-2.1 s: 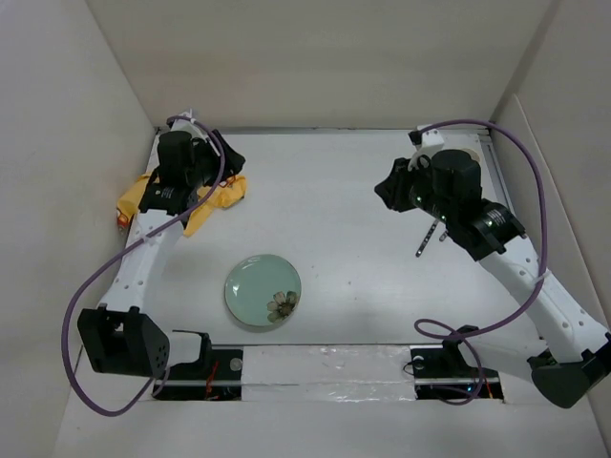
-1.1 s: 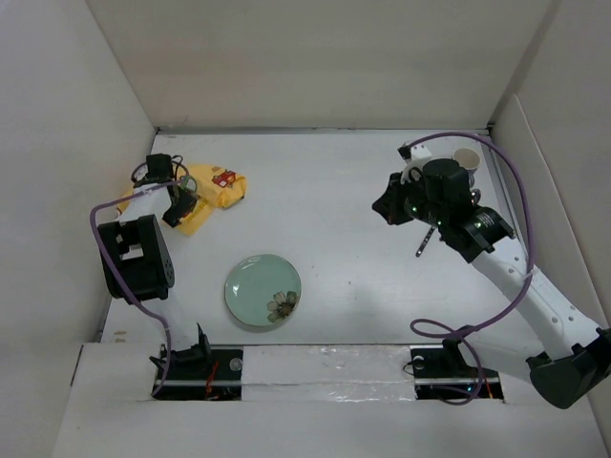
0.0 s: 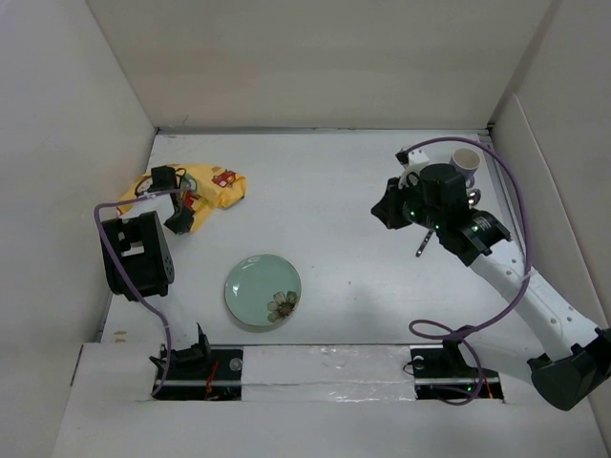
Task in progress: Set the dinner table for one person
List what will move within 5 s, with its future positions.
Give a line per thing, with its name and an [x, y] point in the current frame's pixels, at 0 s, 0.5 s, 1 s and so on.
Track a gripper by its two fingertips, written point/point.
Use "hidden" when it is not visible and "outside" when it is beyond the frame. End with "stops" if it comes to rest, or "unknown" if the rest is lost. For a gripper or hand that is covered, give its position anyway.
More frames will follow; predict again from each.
yellow car-print placemat: [183, 198] [224, 172] [293, 149] [287, 193] [287, 196] [286, 195] [285, 184] [308, 149] [310, 145] [315, 189] [317, 195]
robot's left gripper: [187, 230]/[189, 228] [233, 91]/[235, 90] [202, 73]/[203, 72] [224, 139]/[225, 138] [220, 145]/[221, 144] [224, 149]/[226, 148] [220, 113]/[221, 112] [222, 53]/[222, 51] [206, 130]/[207, 129] [223, 214]/[224, 213] [217, 239]/[218, 237]
robot's right gripper: [370, 209]/[370, 209] [355, 198]/[358, 197] [360, 183]/[379, 181] [372, 223]/[372, 223] [368, 233]/[380, 235] [371, 228]/[371, 228] [392, 181]/[392, 181] [409, 73]/[409, 73] [411, 151]/[411, 151] [400, 220]/[400, 220] [414, 230]/[414, 230]

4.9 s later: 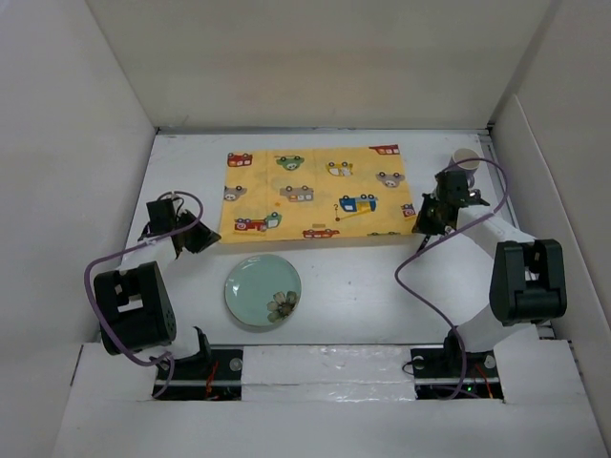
green flower plate: [263, 290] [263, 290] [263, 290] [261, 291] [258, 285] [280, 233] [312, 193] [313, 206] stops
robot's left gripper: [217, 237]/[218, 235] [217, 246]/[222, 241] [218, 204]/[219, 202] [225, 193]/[231, 189] [233, 200]/[240, 197] [233, 186]/[239, 183] [234, 184]/[240, 181] [232, 184]/[239, 181] [231, 186]/[235, 184] [229, 193]/[238, 189] [229, 193]/[238, 190]
robot's right gripper: [415, 230]/[415, 230] [410, 239]/[411, 239] [393, 220]/[393, 220] [297, 280]/[310, 276] [284, 286]/[284, 286] [317, 197]/[317, 197] [339, 192]/[339, 192] [339, 200]/[352, 207] [457, 133]/[466, 140] [472, 163]/[484, 172] [472, 170]/[472, 170]

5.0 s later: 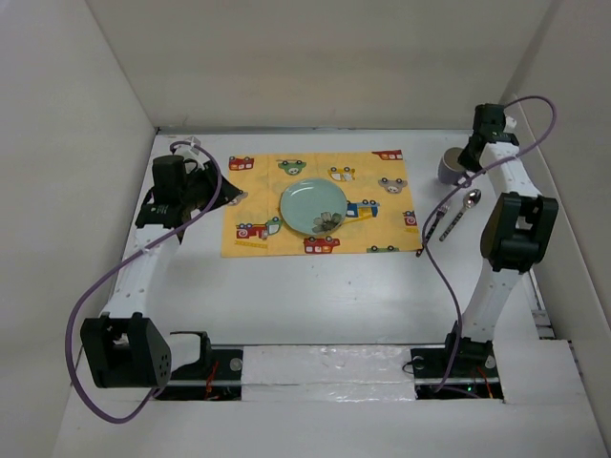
purple mug: [453, 167] [400, 139] [391, 158] [388, 158] stops
metal fork: [433, 227] [433, 227] [433, 227] [433, 227] [433, 227] [433, 227] [433, 224] [433, 207] [313, 183] [265, 202] [264, 216]
robot's left gripper: [230, 193]/[238, 190] [231, 194]/[239, 191] [230, 194]/[238, 190] [229, 198]/[237, 195] [230, 200]/[238, 197] [235, 207]/[242, 204] [236, 206]/[244, 203] [236, 206]/[244, 203] [229, 187]/[237, 184] stops
robot's right gripper: [470, 167]/[470, 167] [417, 138]/[417, 138] [405, 155]/[405, 155] [401, 158]/[401, 158] [423, 151]/[423, 151] [430, 220]/[438, 223] [426, 232]/[433, 235] [432, 210]/[433, 210] [302, 194]/[303, 194] [264, 210]/[265, 210] [259, 220]/[267, 221]

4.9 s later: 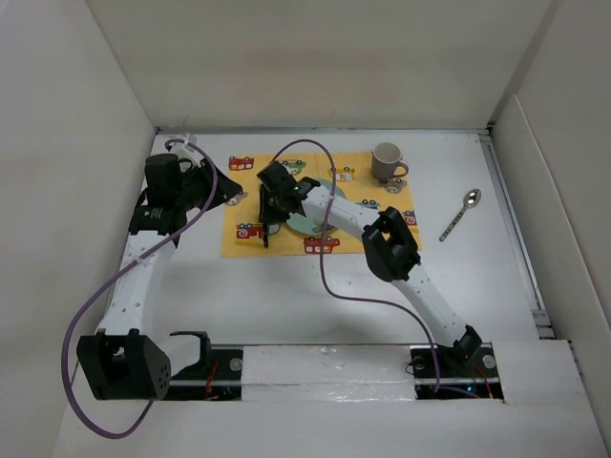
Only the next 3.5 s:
metal spoon: [460, 215] [460, 215] [460, 215] [459, 214] [405, 161] [368, 192] [366, 203] [366, 206]
robot's left gripper: [232, 189]/[240, 186] [238, 196]/[240, 195] [240, 202]/[244, 200] [239, 202]/[244, 200] [239, 206]/[245, 203] [236, 207]/[244, 204] [235, 209]/[243, 206] [233, 204]/[247, 199]
robot's right gripper: [261, 221]/[267, 221] [350, 174]/[350, 174] [456, 216]/[466, 221] [457, 218]/[457, 218] [404, 167]/[405, 167] [368, 208]/[368, 208] [363, 210]/[369, 210] [369, 171]/[382, 171]

